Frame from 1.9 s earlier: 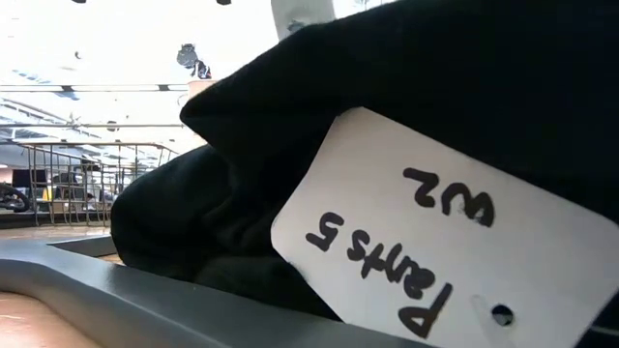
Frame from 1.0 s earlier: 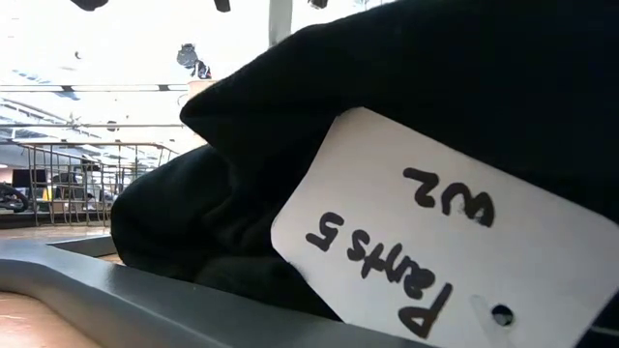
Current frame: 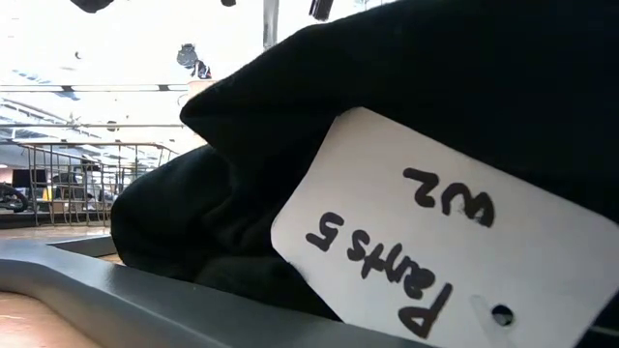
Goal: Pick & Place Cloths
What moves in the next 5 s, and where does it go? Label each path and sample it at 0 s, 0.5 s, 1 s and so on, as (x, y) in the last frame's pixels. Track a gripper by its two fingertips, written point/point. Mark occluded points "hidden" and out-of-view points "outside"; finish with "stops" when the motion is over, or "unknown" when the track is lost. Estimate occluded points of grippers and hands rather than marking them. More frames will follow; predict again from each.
light grey cloth: (271, 22) (267, 24) (244, 18) (169, 19) hidden hidden hidden hidden hidden hidden hidden
robot's right gripper: outside outside outside (366, 21)/(361, 45) (364, 28)/(360, 51) (365, 27)/(360, 51) (365, 28)/(360, 51) (365, 28)/(360, 51) (364, 27)/(360, 51) (370, 30)/(366, 54) (377, 46)/(370, 67)

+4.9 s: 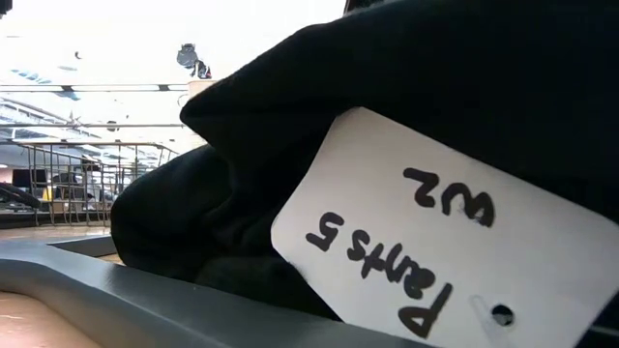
red cloth with tag: hidden hidden hidden hidden hidden hidden hidden hidden hidden (368, 17) (389, 13)
robot's left gripper: outside outside outside outside outside outside outside (145, 3)/outside outside outside outside
robot's right gripper: (379, 40)/(372, 62) (358, 86)/(354, 101) (404, 123)/(385, 131) (406, 147)/(383, 153) (404, 194)/(388, 187) (427, 236)/(413, 226) (417, 236)/(413, 233) (482, 246)/(482, 246) (489, 82)/(489, 82) outside outside

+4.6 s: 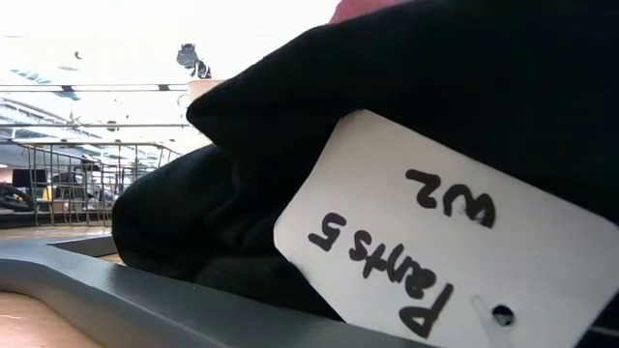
red cloth with tag: (368, 17) (395, 12) (399, 8) hidden hidden hidden (290, 27) (214, 34) (158, 62) (139, 124) (132, 183)
robot's left gripper: outside outside outside outside outside outside outside outside (170, 9)/(170, 9) (156, 84)/(156, 84) (149, 144)/(149, 144)
robot's right gripper: outside outside outside outside outside outside outside outside (423, 16)/(423, 17) (415, 43)/(415, 43) (415, 43)/(415, 43)

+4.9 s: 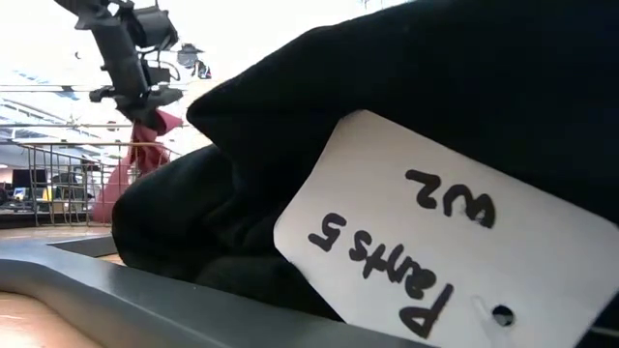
red cloth with tag: (135, 180) (118, 194) (103, 205) stops
robot's left gripper: (153, 135)/(153, 135) (144, 157)/(147, 158) (136, 157)/(157, 158) (172, 127)/(195, 118) (222, 90)/(237, 71) (239, 65)/(250, 42) (239, 65)/(250, 41) (238, 53)/(247, 27) (229, 35)/(236, 7) (226, 25)/outside (228, 18)/outside
robot's right gripper: (415, 43)/(415, 43) (419, 37)/(419, 37) outside outside (458, 85)/(459, 85) (461, 138)/(464, 140) (459, 168)/(467, 166) (455, 190)/(463, 186) (450, 211)/(459, 206) (472, 236)/(484, 230) (499, 215)/(500, 215)

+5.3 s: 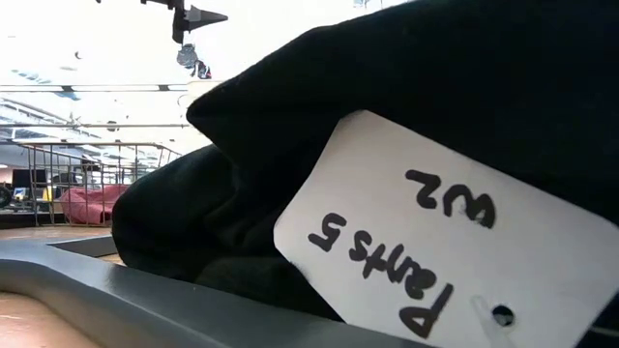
grey bundled socks: hidden hidden hidden (332, 5) (306, 4) (294, 5) (283, 3) (270, 4) (241, 9) (206, 36) (171, 62)
robot's left gripper: (229, 18)/outside (233, 9)/outside outside outside outside outside outside outside outside (216, 23)/(217, 22) (192, 55)/(193, 54)
robot's right gripper: (507, 154)/(508, 155) outside outside outside outside outside outside outside outside outside outside

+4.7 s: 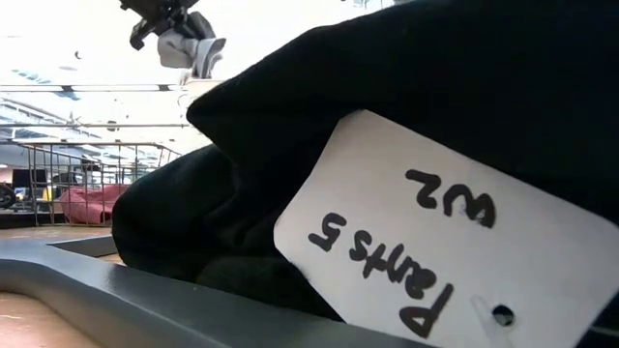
grey bundled socks: (191, 52) (159, 69) (135, 109) (132, 129) (128, 149) (122, 169) (116, 189) stops
robot's left gripper: (205, 44)/(206, 43) (176, 65)/(177, 65) (155, 111)/(156, 111) (141, 148)/(142, 148) (136, 154)/(146, 156) (132, 149)/(159, 152) (180, 79)/(199, 63) (183, 33)/(189, 8) (179, 31)/(179, 2) stops
robot's right gripper: outside outside outside outside outside outside outside outside outside outside (450, 69)/(420, 100)

